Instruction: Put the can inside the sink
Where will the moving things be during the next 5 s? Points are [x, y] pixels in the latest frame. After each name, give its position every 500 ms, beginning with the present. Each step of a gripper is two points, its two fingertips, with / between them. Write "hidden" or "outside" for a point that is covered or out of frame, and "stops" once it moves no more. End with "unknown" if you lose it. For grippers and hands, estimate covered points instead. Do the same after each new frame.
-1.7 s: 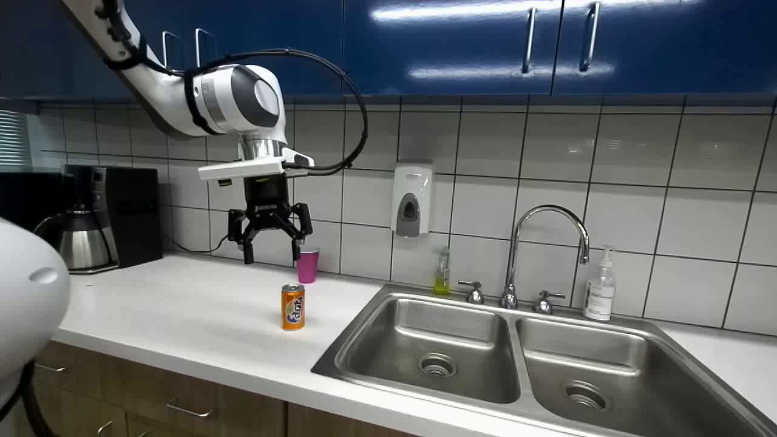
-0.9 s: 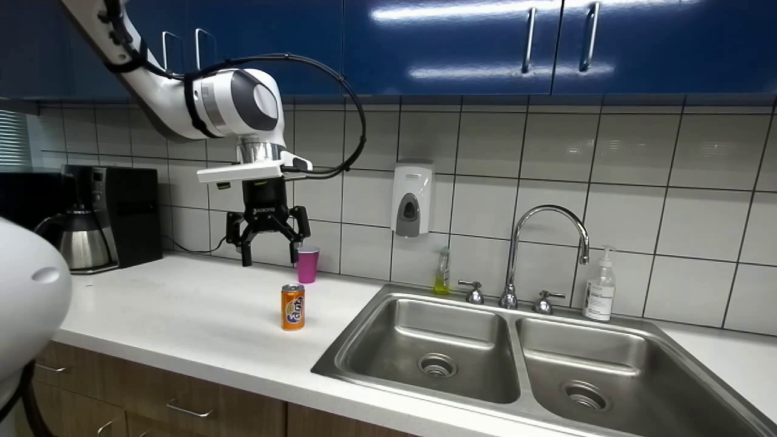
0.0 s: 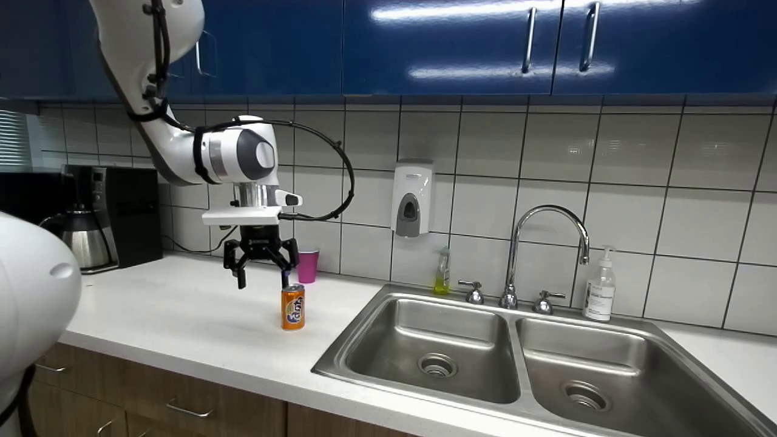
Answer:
orange soda can: [293, 307] [293, 307] [293, 307] [293, 307] [293, 307] [293, 307] [294, 307] [297, 308] [299, 304] [299, 289] [309, 281]
gripper: [285, 286]/[244, 288] [289, 287]/[251, 289] [299, 288]/[262, 290] [305, 287]/[270, 290] [312, 291]/[277, 294] [313, 295]/[279, 297] [315, 299]/[283, 302] [310, 302]/[287, 304] [311, 299]/[288, 300] [312, 283]/[290, 285] [314, 276]/[291, 278]

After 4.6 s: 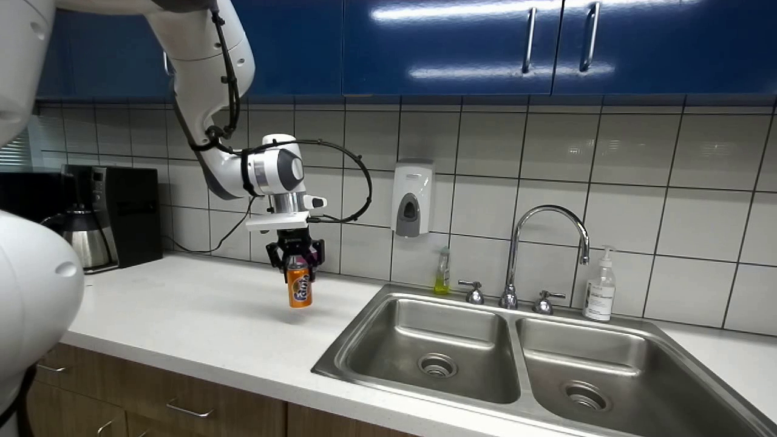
orange soda can: [299, 285] [312, 280] [325, 276] [337, 273] [348, 276] [359, 280] [367, 283] [368, 285] [376, 298] [393, 312] [410, 327]
gripper: [312, 281]/[290, 282] [315, 276]/[293, 278] [329, 273]/[308, 274] [352, 266]/[331, 268] [372, 269]/[351, 271] [381, 277]/[359, 278] [381, 277]/[359, 278] [380, 279]/[359, 280] [389, 292]/[368, 293] [407, 310]/[386, 308] [423, 323]/[404, 319]

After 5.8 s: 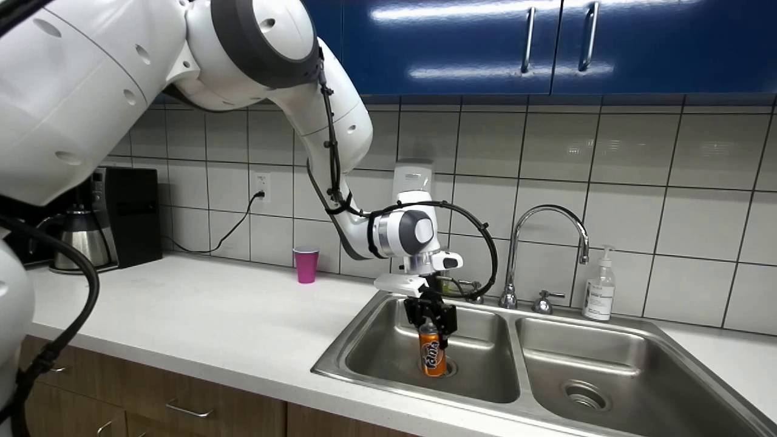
orange soda can: [432, 353] [433, 372] [433, 376] stops
gripper: [445, 349]/[425, 344] [447, 369]/[427, 362] [447, 379]/[428, 372] [450, 380]/[429, 372] [457, 373]/[428, 364] [460, 356]/[431, 348] [454, 341]/[423, 335] [432, 331]/[398, 327] [421, 329]/[384, 324] [407, 325]/[367, 320] [391, 319]/[350, 313]

